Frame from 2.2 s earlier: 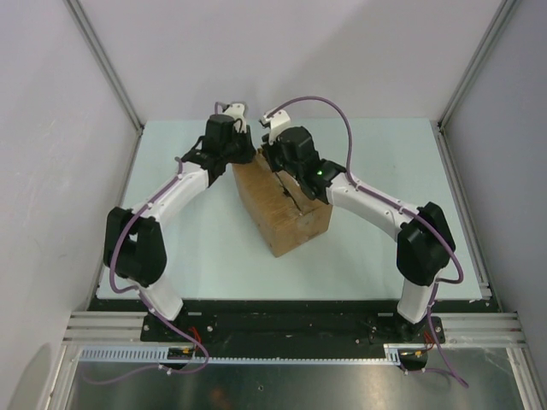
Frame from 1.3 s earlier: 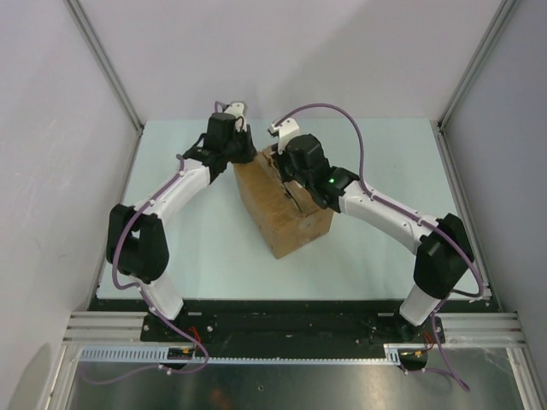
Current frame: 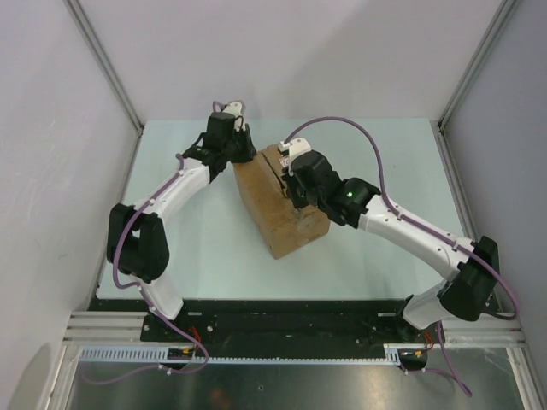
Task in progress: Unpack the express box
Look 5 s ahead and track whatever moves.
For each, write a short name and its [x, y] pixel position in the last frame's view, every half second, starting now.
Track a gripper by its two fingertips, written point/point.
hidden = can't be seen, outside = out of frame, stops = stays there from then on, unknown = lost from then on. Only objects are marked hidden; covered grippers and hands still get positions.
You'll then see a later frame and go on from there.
brown cardboard box: [283, 198] [283, 198] [283, 198] [283, 198] [283, 198] [283, 198] [283, 198] [279, 199] [272, 200] [263, 203] [271, 208]
yellow utility knife: hidden [302, 200] [308, 206] [316, 211] [327, 213] [348, 199] [366, 172] hidden hidden hidden hidden
robot's left gripper: [251, 153]/[255, 153] [251, 153]/[255, 153] [251, 153]/[256, 153] [251, 153]/[256, 153] [251, 153]/[255, 153] [246, 153]/[260, 153] [215, 156]/[229, 153] [222, 191]/[228, 189] [223, 189]/[229, 188] [203, 163]/[221, 157] [231, 152]/[241, 149]
robot's right gripper: [290, 192]/[291, 191] [296, 197]/[297, 196] [299, 202]/[301, 201] [309, 213]/[311, 212] [319, 218]/[320, 217] [346, 192]/[348, 191] [358, 169]/[359, 169] [340, 176]/[342, 176] [313, 188]/[315, 188] [316, 192]/[318, 191] [357, 165]/[359, 165]

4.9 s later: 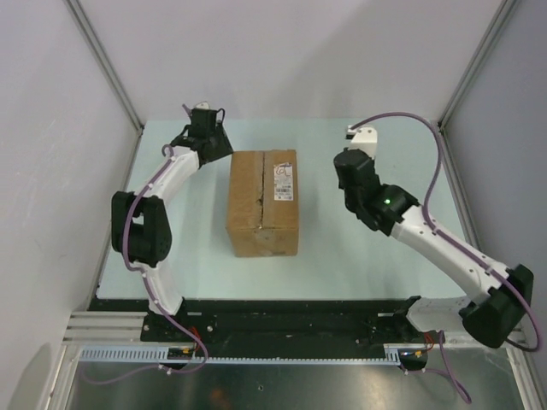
brown cardboard box: [263, 203] [294, 224] [305, 233] [305, 233] [305, 233] [305, 233] [312, 224] [324, 207] [324, 201] stops
yellow utility knife: hidden hidden hidden hidden hidden hidden hidden [379, 165] [404, 168] [418, 172] [412, 171]
robot's left gripper: [220, 155]/[231, 150] [274, 160]/[285, 161] [286, 125]/[310, 130] [233, 170]/[262, 178] [237, 235]/[258, 236] [254, 253]/[260, 254] [246, 240]/[253, 239] [264, 207]/[275, 205] [270, 142]/[292, 145] [326, 183]/[343, 202] [297, 198]/[312, 221]
robot's right gripper: [351, 167]/[353, 167] [365, 168]/[366, 168] [373, 169]/[375, 169] [381, 164]/[383, 164] [374, 157]/[376, 157] [380, 155]/[382, 156] [380, 158]/[382, 158] [374, 160]/[376, 160] [399, 164]/[401, 164] [416, 167]/[418, 168] [411, 168]/[413, 169]

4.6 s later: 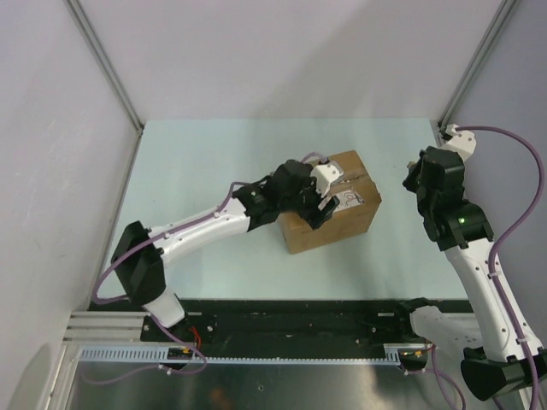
yellow utility knife: [419, 173] [410, 171] [401, 169] [392, 167] [385, 166] [382, 169] [384, 175] [386, 180] [388, 183] [393, 176] [390, 176]
robot's left gripper: [315, 195]/[331, 216] [295, 197]/[308, 217] [290, 177]/[310, 201] [325, 123]/[343, 133] [338, 142]/[354, 150] [334, 156]/[350, 163] [333, 157]/[350, 164] [335, 160]/[351, 164] stops
robot's right gripper: [415, 168]/[417, 169] [409, 168]/[411, 169] [393, 167]/[395, 168] [382, 162]/[384, 163] [379, 162]/[380, 162] [375, 167]/[376, 167] [374, 171]/[376, 171] [375, 181]/[376, 181] [380, 181]/[382, 182] [384, 176]/[385, 177] [381, 171]/[382, 171]

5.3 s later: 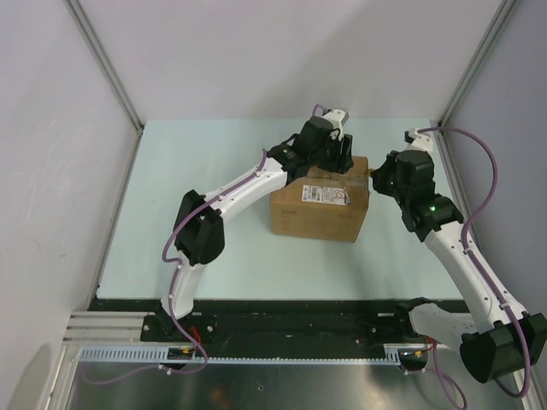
yellow utility knife: [385, 177] [386, 177] [386, 180] [387, 187] [390, 194] [393, 197] [391, 193] [387, 189] [387, 200] [385, 187] [380, 185]
robot's left gripper: [337, 161]/[352, 165] [336, 160]/[352, 165] [336, 161]/[351, 165] [336, 162]/[350, 165] [336, 162]/[349, 165] [336, 161]/[357, 167] [333, 162]/[349, 169] [334, 198]/[341, 203] stops
robot's right gripper: [376, 173]/[378, 174] [378, 173]/[379, 174] [375, 176]/[377, 177] [378, 186]/[379, 186] [378, 193]/[380, 194] [386, 196]/[388, 196] [380, 183]/[381, 184] [378, 186]/[379, 187] [380, 197]/[382, 197] [376, 185]/[378, 185] [371, 183]/[372, 183]

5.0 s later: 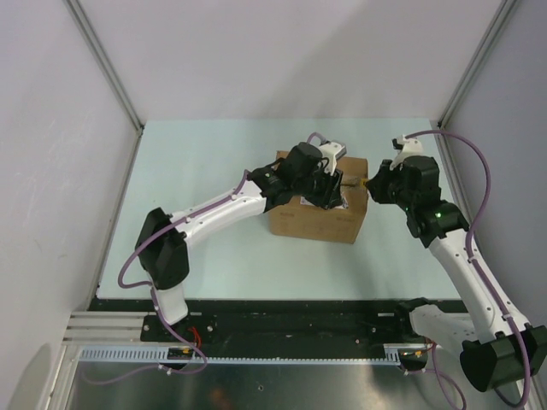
yellow utility knife: [380, 184] [389, 186] [407, 182] [413, 179] [395, 185] [397, 198] [401, 209] [401, 209] [401, 209] hidden hidden
robot's left gripper: [332, 197]/[341, 202] [331, 197]/[340, 202] [327, 194]/[340, 202] [299, 155]/[324, 164] [281, 173]/[305, 181] [275, 171]/[299, 177] [278, 174]/[296, 179] [278, 184]/[293, 188] stops
robot's right gripper: [371, 183]/[373, 183] [381, 185]/[383, 185] [401, 179]/[402, 179] [409, 178]/[410, 179] [391, 184]/[392, 186] [390, 190]/[398, 203] [370, 170]/[375, 173] [336, 182]/[336, 182] [350, 185]/[350, 185] [342, 172]/[344, 172] [343, 144]/[350, 145]

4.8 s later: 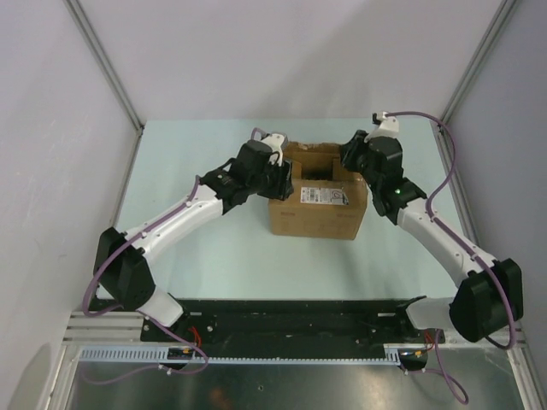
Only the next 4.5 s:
brown cardboard box: [318, 192] [319, 184] [321, 176] [322, 174] [321, 174] [321, 174] [312, 183] [294, 200] [286, 208] [289, 209]
robot's left gripper: [277, 185]/[292, 189] [262, 181]/[282, 185] [240, 192]/[255, 192] [240, 209]/[252, 209] [244, 203]/[256, 202] [245, 195]/[255, 194] [240, 187]/[249, 186] [244, 168]/[258, 165] [243, 164]/[266, 163] [244, 176]/[270, 178]
robot's right gripper: [342, 147]/[348, 148] [354, 141]/[359, 143] [371, 139]/[375, 142] [374, 141]/[379, 145] [409, 125]/[419, 135] [391, 156]/[391, 158] [349, 164]/[350, 165] [317, 180]/[319, 181] [310, 187]/[323, 192] [315, 186]/[328, 192]

